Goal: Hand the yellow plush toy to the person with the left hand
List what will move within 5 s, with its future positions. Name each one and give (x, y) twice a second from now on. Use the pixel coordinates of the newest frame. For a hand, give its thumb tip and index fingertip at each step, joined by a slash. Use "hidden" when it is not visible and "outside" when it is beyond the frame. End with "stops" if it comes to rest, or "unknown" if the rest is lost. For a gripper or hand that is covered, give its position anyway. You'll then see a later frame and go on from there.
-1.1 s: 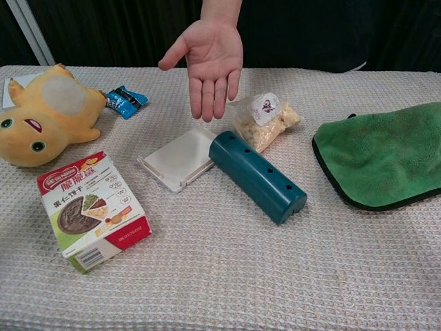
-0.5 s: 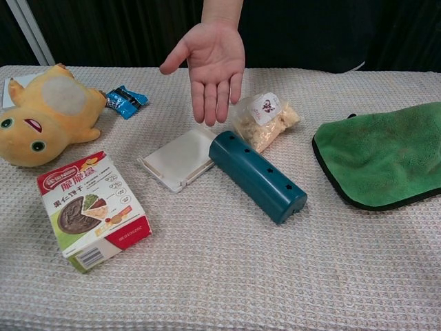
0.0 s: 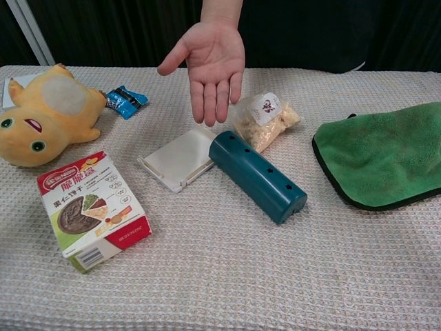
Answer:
yellow plush toy: (49, 117) (49, 117) (49, 117) (49, 117) (48, 119) (45, 117) (53, 114) (61, 60) (130, 0) (202, 32) (199, 36)
five-fingered robot hand (left): outside outside (0, 159)/(14, 94) (13, 163)/(58, 96) (23, 168)/(75, 108) (33, 158)/(63, 125) (44, 152)/(67, 123) (52, 104)/(70, 69) (120, 29)/(142, 0) (187, 74)/(210, 34) (174, 81)/(193, 31)
human hand (right): (160, 71)/(198, 121) (161, 73)/(198, 123) (154, 76)/(192, 124) (158, 71)/(196, 120) (164, 71)/(201, 119) (167, 72)/(205, 119) (168, 74)/(205, 120) (166, 77)/(201, 121) (157, 74)/(186, 117) (154, 60)/(183, 103) (154, 63)/(182, 107)

